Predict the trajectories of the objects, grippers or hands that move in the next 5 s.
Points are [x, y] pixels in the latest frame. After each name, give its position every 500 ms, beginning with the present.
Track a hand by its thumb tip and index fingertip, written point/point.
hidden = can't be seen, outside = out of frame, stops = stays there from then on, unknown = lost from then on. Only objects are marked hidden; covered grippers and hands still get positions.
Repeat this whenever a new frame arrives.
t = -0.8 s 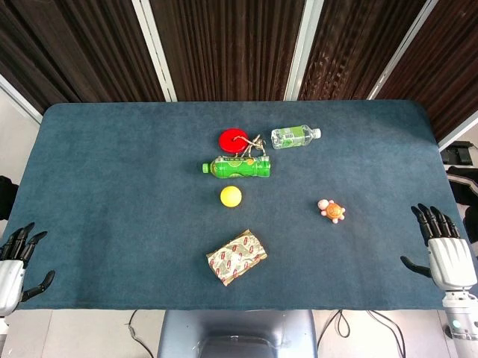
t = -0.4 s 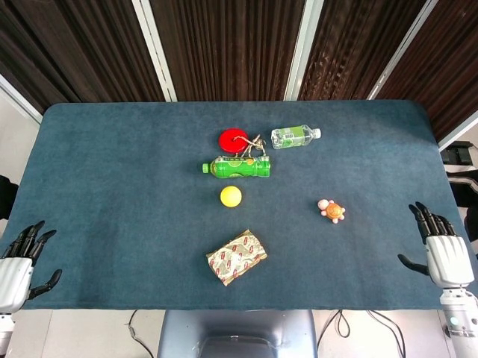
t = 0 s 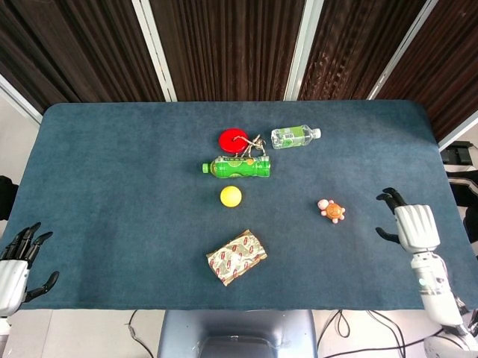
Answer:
pink and orange toy turtle: [332, 210] [328, 208] [327, 208] [329, 212] [330, 217] [329, 219] [329, 219] [330, 220] [334, 222] stops
right robot hand: [376, 228]/[376, 198] [344, 222]/[343, 197] [328, 220]/[328, 201] [327, 222]/[329, 207] [330, 226]/[329, 210] [334, 235]/[333, 205] [334, 236]/[331, 200] [328, 232]/[326, 205] [330, 230]/[331, 212] [333, 232]/[335, 214] [344, 244]/[340, 203]

